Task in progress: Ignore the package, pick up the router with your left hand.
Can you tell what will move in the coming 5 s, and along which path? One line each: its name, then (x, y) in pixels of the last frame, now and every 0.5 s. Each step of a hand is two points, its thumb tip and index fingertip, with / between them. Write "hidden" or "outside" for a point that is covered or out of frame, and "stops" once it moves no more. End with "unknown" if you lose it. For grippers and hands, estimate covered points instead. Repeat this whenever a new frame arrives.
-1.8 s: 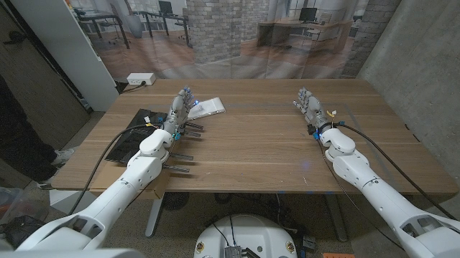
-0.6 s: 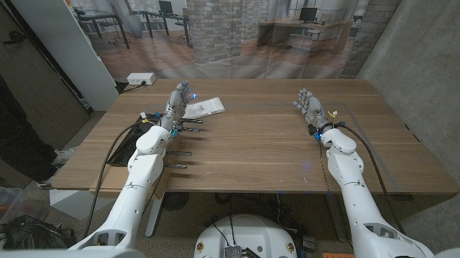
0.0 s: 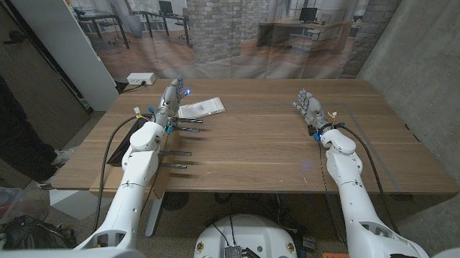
left robot hand: (183, 87)/(180, 77) (175, 83)/(174, 73) (168, 78)/(168, 69) (164, 74)/(166, 64) (162, 73)/(168, 63) (162, 72)/(169, 64) (161, 71)/(171, 66) (161, 70)/(172, 67) (160, 71)/(173, 70) (160, 74)/(173, 73) (161, 77)/(174, 79)

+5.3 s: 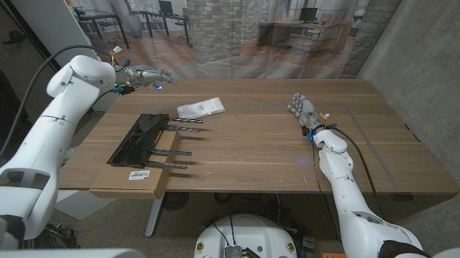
left robot hand: (162, 79)/(174, 82) (163, 82)/(175, 87) (164, 86)/(174, 92) (165, 90)/(173, 97) (164, 92)/(173, 101) (163, 95)/(172, 105) (162, 98)/(169, 107) (160, 101)/(167, 109) (159, 104)/(164, 111) (159, 109)/(165, 113) (160, 115)/(166, 115)

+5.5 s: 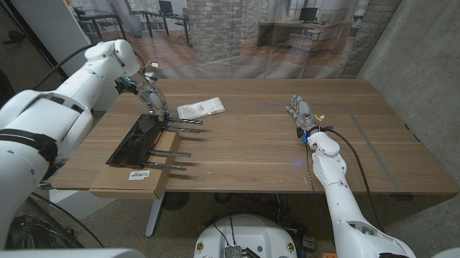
black router with antennas: (144, 141) (141, 146) (139, 147) (136, 145) (134, 141) (133, 136) (136, 132) (140, 127) (145, 123) (149, 119) (156, 115)
flat brown cardboard box: (137, 162) (137, 164) (137, 164) (136, 163) (134, 163) (134, 162) (136, 161) (140, 159) (143, 158) (148, 156) (148, 156)
left robot hand: (161, 120)/(167, 117) (160, 124)/(165, 119) (159, 125)/(164, 119) (157, 124)/(162, 117) (155, 121)/(160, 114) (156, 116)/(161, 110) (158, 110)/(163, 105) (160, 104)/(164, 98) (162, 98)/(166, 91) (165, 93)/(168, 85) (167, 88)/(170, 79)

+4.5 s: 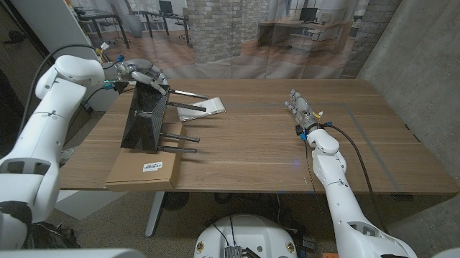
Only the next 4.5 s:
black router with antennas: (149, 119) (156, 115) (160, 111) (164, 106) (168, 102) (170, 97) (171, 93) (172, 88) (172, 85) (172, 79)
left robot hand: (165, 93)/(168, 85) (167, 88)/(170, 79) (169, 83)/(171, 75) (170, 79)/(171, 71) (171, 74)/(170, 66) (171, 69)/(170, 61) (171, 64)/(169, 57) (170, 59)/(168, 52) (170, 55)/(167, 48) (168, 50)/(166, 43)

